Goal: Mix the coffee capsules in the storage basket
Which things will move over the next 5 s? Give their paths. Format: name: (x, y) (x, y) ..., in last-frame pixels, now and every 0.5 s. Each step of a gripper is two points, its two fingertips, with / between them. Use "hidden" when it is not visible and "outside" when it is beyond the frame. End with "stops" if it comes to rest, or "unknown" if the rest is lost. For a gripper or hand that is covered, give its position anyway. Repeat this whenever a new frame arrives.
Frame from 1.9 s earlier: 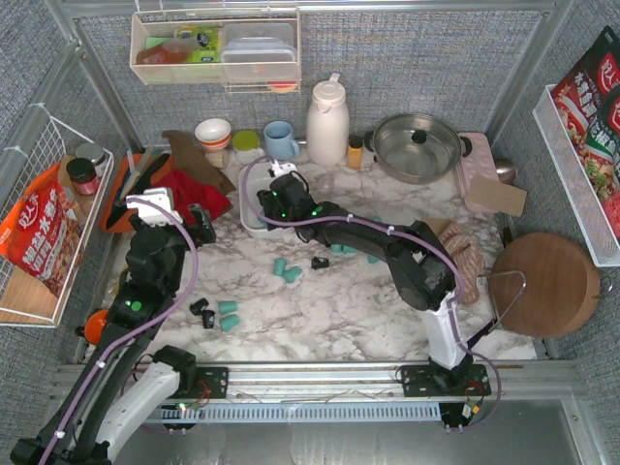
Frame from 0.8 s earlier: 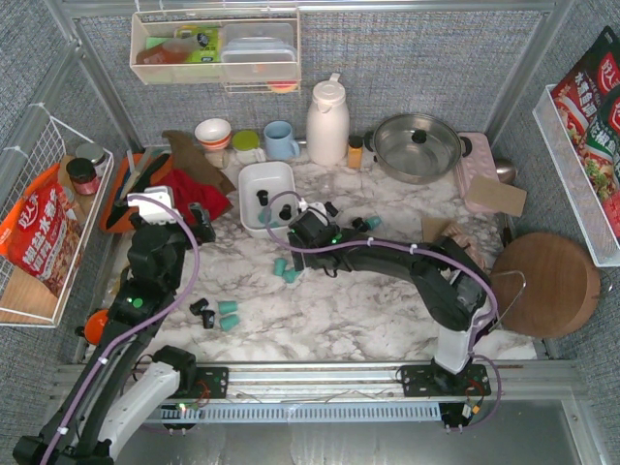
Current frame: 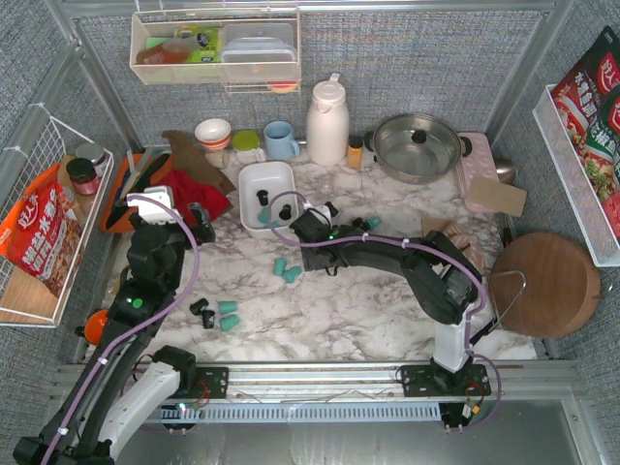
robot's left gripper: (168, 216)/(206, 209) (167, 216)/(205, 209) (167, 216)/(205, 209) (167, 216)/(205, 209) (168, 218)/(206, 211) (165, 230)/(200, 217) (174, 285)/(200, 263) (191, 313)/(211, 295) (195, 313)/(210, 298) (194, 291)/(207, 279) (236, 205)/(249, 197)
robot's right gripper: (311, 263)/(327, 260) (314, 258)/(323, 256) (285, 222)/(294, 219) (267, 208)/(287, 201) (287, 215)/(309, 207) (332, 257)/(354, 247) (349, 259)/(371, 250) stops

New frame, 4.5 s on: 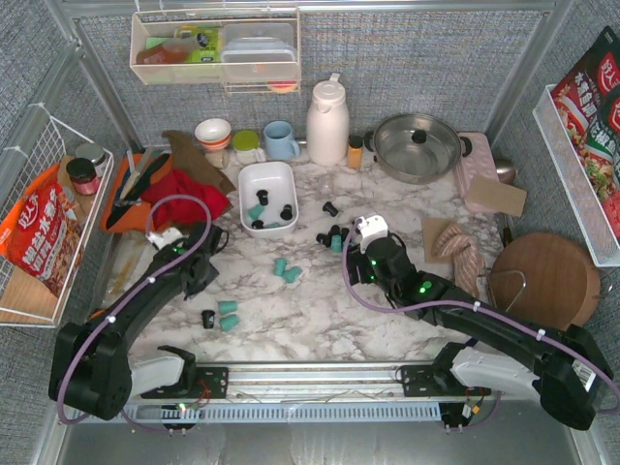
robot's left gripper: (195, 290)/(207, 278) (237, 204)/(250, 196) (251, 200)/(272, 187) (222, 233)/(245, 221) (197, 290)/(216, 277) (197, 321)/(212, 309) (202, 332)/(216, 320) (207, 325)/(220, 313) (207, 314)/(214, 308) (218, 255)/(226, 249) (264, 185)/(272, 181)

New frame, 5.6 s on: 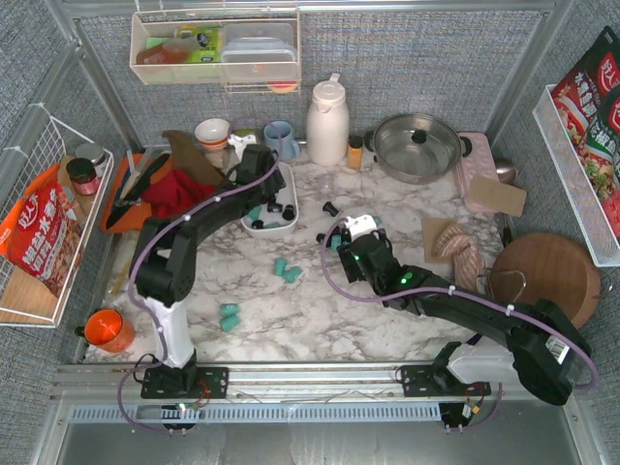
robot's left gripper: (263, 185)/(281, 177) (239, 195)/(269, 185) (204, 231)/(240, 230) (199, 239)/(234, 236) (194, 238)/(230, 236) (192, 237)/(228, 235) (181, 235)/(218, 230) stops
robot's right gripper: (349, 261)/(373, 252) (346, 258)/(367, 250) (343, 241)/(365, 236) (341, 246)/(359, 245) (345, 245)/(360, 244) (335, 230)/(349, 228) (273, 203)/(287, 199) (265, 208)/(284, 203) (300, 217)/(321, 213) (323, 235)/(339, 231) (331, 240)/(345, 237)

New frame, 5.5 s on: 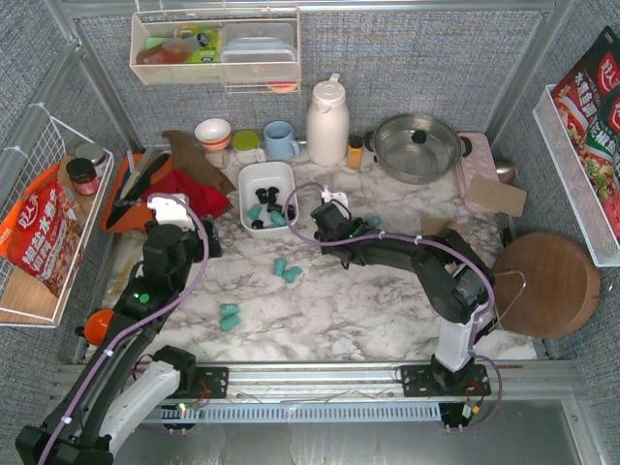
robot's left gripper: (180, 234)/(217, 230) (180, 234)/(217, 230) (180, 233)/(217, 229) (181, 233)/(217, 229) (182, 233)/(218, 230) (182, 236)/(218, 231) (197, 255)/(230, 246) (210, 299)/(241, 285) (220, 313)/(244, 303) (219, 314)/(241, 307) (220, 310)/(237, 304)
robot's right gripper: (328, 242)/(341, 240) (329, 236)/(339, 234) (284, 205)/(293, 202) (269, 208)/(285, 204) (294, 217)/(311, 213) (327, 232)/(344, 227) (354, 252)/(372, 245) (364, 252)/(383, 244) stops

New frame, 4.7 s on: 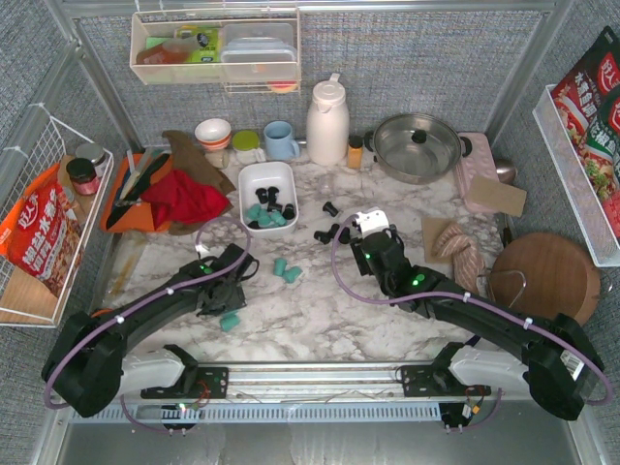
teal coffee capsule: (230, 310) (232, 302) (235, 299) (235, 299) (235, 299) (235, 299) hidden hidden (268, 211) stops
robot's left gripper: (220, 313)/(240, 306) (221, 303)/(236, 297) (219, 285)/(239, 279) (224, 301)/(248, 296) (226, 302)/(248, 298) (229, 299)/(246, 297) (232, 295)/(245, 294) (239, 246)/(253, 244) (247, 189)/(266, 187) (243, 210)/(264, 206) (225, 288)/(251, 283)

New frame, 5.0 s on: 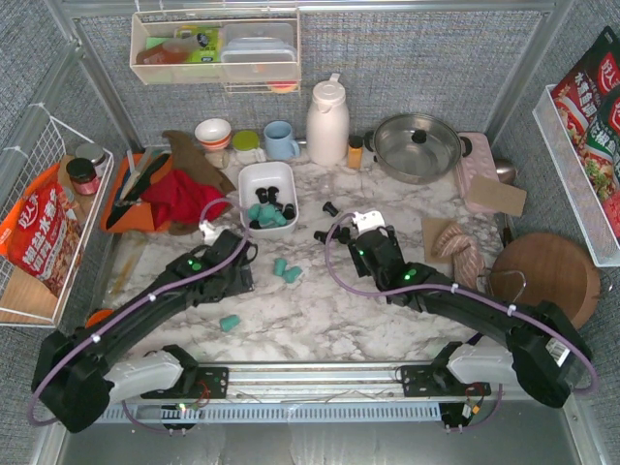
teal coffee capsule: (230, 323) (230, 323) (230, 323) hidden hidden hidden hidden hidden hidden (265, 202) (265, 202)
robot's left gripper: (223, 291)/(250, 285) (211, 328)/(238, 316) (219, 328)/(244, 314) (219, 330)/(240, 320) (225, 300)/(242, 292) (229, 212)/(245, 205) (262, 197)/(276, 191) (263, 200)/(284, 189) (207, 188)/(238, 174) (183, 241)/(217, 232) (194, 247)/(229, 247)
robot's right gripper: (363, 255)/(384, 247) (361, 255)/(384, 247) (361, 255)/(385, 246) (362, 255)/(385, 247) (362, 256)/(385, 248) (360, 257)/(383, 249) (359, 256)/(382, 248) (359, 256)/(382, 247) (355, 257)/(378, 248) (335, 257)/(358, 248) (295, 266)/(315, 254)

